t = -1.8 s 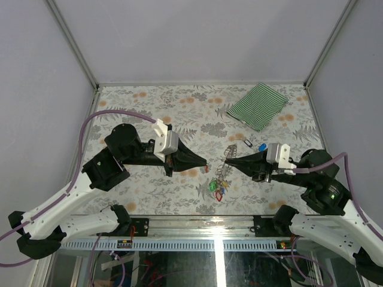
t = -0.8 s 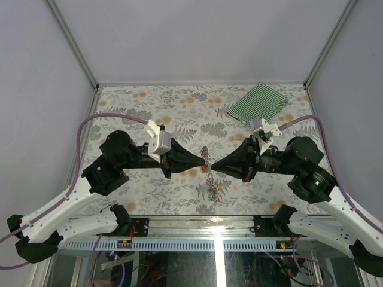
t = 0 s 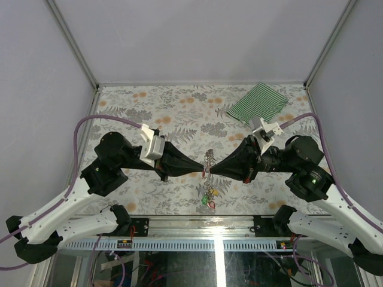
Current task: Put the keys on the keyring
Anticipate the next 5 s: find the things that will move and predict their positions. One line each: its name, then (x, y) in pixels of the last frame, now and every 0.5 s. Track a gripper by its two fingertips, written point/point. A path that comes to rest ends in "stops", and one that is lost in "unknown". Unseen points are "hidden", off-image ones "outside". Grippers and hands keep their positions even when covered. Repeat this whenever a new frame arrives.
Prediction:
large metal keyring with coloured tags: (209, 179) (209, 181) (208, 184) (208, 184) (209, 183) (211, 182) (214, 182) (219, 180) (216, 177) stops
robot's left gripper: (205, 168)/(204, 168) (206, 170)/(206, 171) (206, 172)/(206, 172) (206, 174)/(206, 174) (206, 175)/(206, 175) (207, 175)/(206, 176) (207, 177)/(207, 177) (207, 174)/(207, 174) (208, 173)/(208, 173) stops
robot's right gripper: (211, 169)/(211, 169) (210, 173)/(210, 173) (210, 174)/(210, 174) (210, 174)/(210, 174) (212, 173)/(212, 173) (213, 173)/(213, 173) (215, 171)/(215, 171) (224, 170)/(224, 170) (220, 168)/(220, 168) stops

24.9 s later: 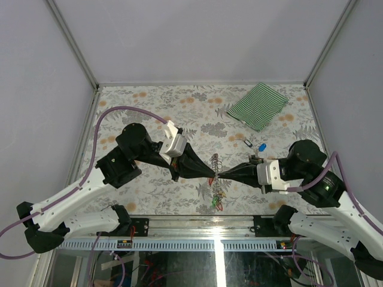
large metal keyring with coloured tags: (217, 182) (219, 182) (220, 183) (219, 180) (218, 172) (218, 167) (218, 166) (217, 167) (218, 170) stops
key with red tag: (212, 179) (215, 179) (215, 178) (215, 175) (215, 165) (216, 158) (216, 156) (217, 156) stops
robot's left gripper: (216, 174)/(216, 175) (217, 173)/(217, 173) (217, 172)/(217, 172) (217, 171)/(217, 171) (214, 163)/(213, 166) (209, 155)/(209, 162) (215, 151)/(215, 158) (218, 152)/(218, 158) (219, 153)/(219, 158) (219, 154)/(219, 157) (220, 157)/(220, 157)
robot's right gripper: (218, 175)/(218, 175) (221, 176)/(221, 176) (222, 176)/(222, 176) (221, 169)/(221, 169) (221, 158)/(221, 158) (222, 149)/(222, 149) (220, 152)/(220, 152) (219, 154)/(219, 154) stops

